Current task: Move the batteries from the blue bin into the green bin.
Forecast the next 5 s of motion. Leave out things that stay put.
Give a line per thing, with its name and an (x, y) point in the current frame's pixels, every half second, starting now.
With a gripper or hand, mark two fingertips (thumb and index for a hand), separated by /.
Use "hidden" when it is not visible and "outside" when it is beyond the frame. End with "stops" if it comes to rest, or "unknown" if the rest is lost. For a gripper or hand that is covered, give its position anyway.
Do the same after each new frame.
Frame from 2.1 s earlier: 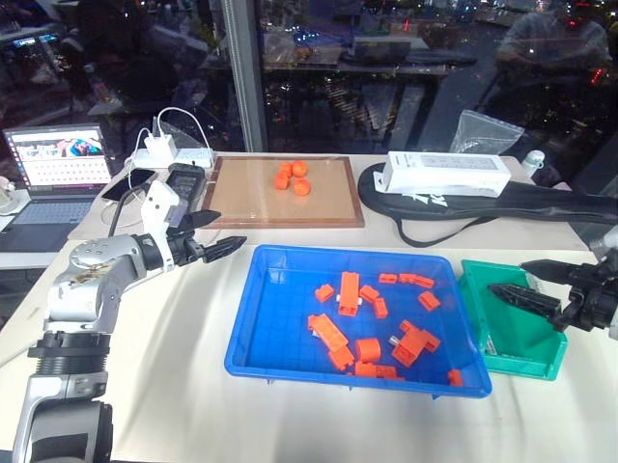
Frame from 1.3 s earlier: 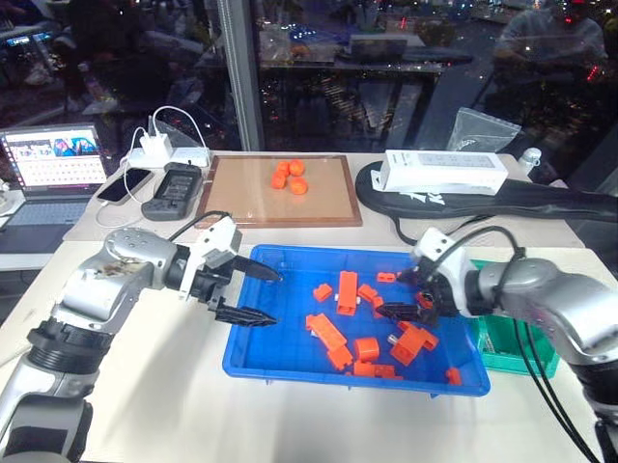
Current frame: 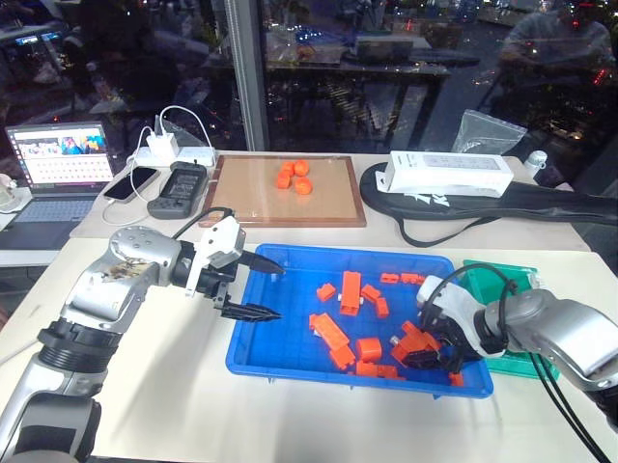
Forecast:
silver battery: (404, 345) (404, 345) (404, 344) (404, 342) (404, 342) (404, 342) (404, 342) (404, 342) (404, 342) (404, 342) (447, 326)
cross-shaped orange block assembly: (414, 342) (420, 306) (418, 276) (413, 268) (411, 268) (395, 265) (378, 283) (362, 326) stops
flat orange brick: (329, 332) (329, 332) (330, 330) (330, 327) (330, 327) (330, 327) (330, 327) (302, 334) stops
left gripper: (281, 315)/(285, 272) (282, 315)/(285, 271) (284, 312)/(285, 268) (287, 311)/(288, 269) (288, 309)/(289, 267) (294, 304)/(293, 262) (323, 287)/(317, 247) (353, 261)/(350, 250) (323, 276)/(321, 258) (274, 324)/(280, 282) (284, 316)/(290, 272)
right gripper: (402, 361)/(421, 329) (408, 323)/(425, 292) (404, 290)/(422, 263) (398, 283)/(418, 255) (395, 283)/(417, 255) (382, 283)/(402, 249) (368, 305)/(379, 262) (377, 306)/(386, 264) (404, 327)/(417, 288) (404, 347)/(419, 313) (447, 332)/(460, 307)

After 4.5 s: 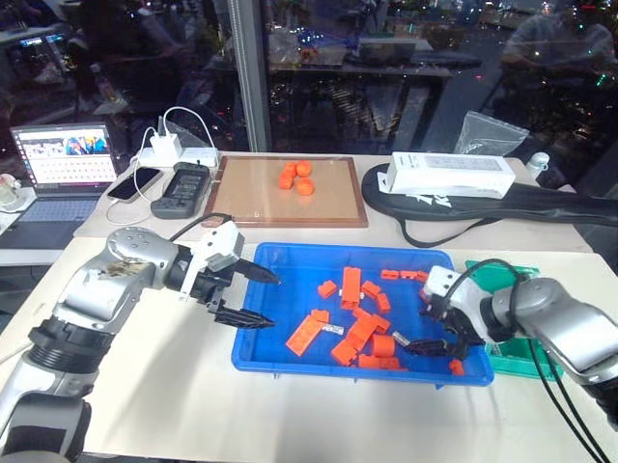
silver battery: (404, 342) (447, 326) (490, 310) (505, 308) (492, 322) hidden hidden hidden hidden hidden hidden
silver battery: (326, 328) (326, 328) (326, 328) (326, 328) (326, 328) (326, 328) (327, 328) (327, 327) (328, 327) (347, 308) (395, 290)
left gripper: (274, 324)/(280, 282) (284, 316)/(290, 272) (294, 307)/(299, 263) (297, 304)/(303, 260) (276, 309)/(279, 267) (257, 319)/(259, 278) (256, 321)/(259, 281) (258, 322)/(261, 281) (260, 322)/(263, 281) (267, 317)/(273, 274) (279, 310)/(286, 266)
right gripper: (404, 347)/(419, 313) (447, 332)/(460, 307) (490, 317)/(502, 301) (506, 305)/(521, 290) (433, 305)/(456, 272) (330, 330)/(345, 295) (320, 329)/(335, 299) (324, 332)/(336, 306) (328, 335)/(338, 313) (346, 315)/(354, 299) (393, 297)/(401, 287)
human hand: outside outside outside (5, 236)/(45, 224) (3, 235)/(43, 226) (7, 230)/(46, 226) (6, 228)/(44, 222) (4, 224)/(37, 211) (2, 220)/(31, 201) (5, 229)/(30, 212) (7, 237)/(27, 223)

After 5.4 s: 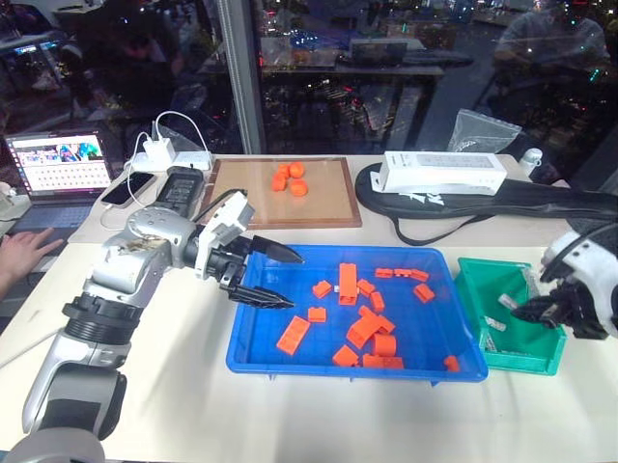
silver battery: (492, 322) (486, 307) hidden hidden hidden hidden hidden hidden hidden hidden hidden
silver battery: (512, 305) (515, 333) hidden (515, 333) (515, 333) (515, 333) hidden hidden hidden hidden (523, 338)
silver battery: (347, 289) (347, 289) hidden hidden hidden (345, 293) hidden (346, 293) (345, 286) (415, 289) (486, 292)
long thick orange block: (348, 285) (348, 285) (348, 285) (348, 285) (377, 304) (407, 324) (409, 323) (409, 323) (410, 324) stops
left gripper: (295, 305)/(303, 260) (281, 312)/(290, 269) (274, 306)/(278, 264) (268, 309)/(271, 266) (275, 307)/(279, 265) (281, 305)/(286, 263) (277, 304)/(282, 262) (274, 308)/(277, 265) (272, 309)/(276, 265) (284, 297)/(286, 255) (296, 286)/(295, 244)
right gripper: (511, 313)/(522, 303) (495, 278)/(531, 247) (334, 283)/(349, 247) (330, 285)/(337, 276) (354, 293)/(362, 272) (378, 301)/(386, 269) (323, 294)/(344, 265) (337, 310)/(348, 286) (347, 292)/(354, 284) (429, 296)/(452, 282) (511, 299)/(549, 281)
human hand: (6, 235)/(26, 232) (2, 239)/(22, 237) (3, 230)/(25, 229) (0, 234)/(16, 225) outside outside outside outside outside outside outside

